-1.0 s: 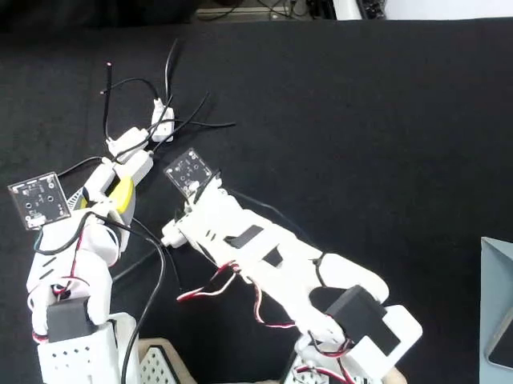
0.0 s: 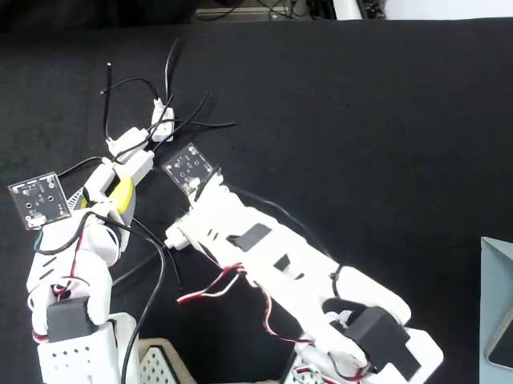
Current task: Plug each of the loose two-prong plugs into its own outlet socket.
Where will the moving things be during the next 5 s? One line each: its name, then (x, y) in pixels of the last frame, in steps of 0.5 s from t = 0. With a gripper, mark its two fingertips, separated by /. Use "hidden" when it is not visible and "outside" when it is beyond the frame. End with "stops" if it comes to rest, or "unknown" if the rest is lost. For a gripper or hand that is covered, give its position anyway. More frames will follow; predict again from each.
white plug and socket with black cords: (184, 228) (184, 218) (184, 190) (184, 153) stops
left gripper: (85, 189)/(128, 176) (85, 189)/(128, 177) (85, 189)/(128, 177) (85, 189)/(128, 177) (83, 188)/(118, 174) (102, 191)/(119, 184) (115, 196)/(121, 195) (118, 207)/(124, 207) (121, 218)/(127, 218) stops
right gripper: (191, 235)/(181, 218) (191, 225)/(182, 207) (190, 198)/(180, 180) (190, 160)/(180, 141) (193, 160)/(197, 142) (246, 181)/(252, 173) (280, 205)/(287, 202) (285, 232)/(291, 230) (289, 259)/(296, 258) stops

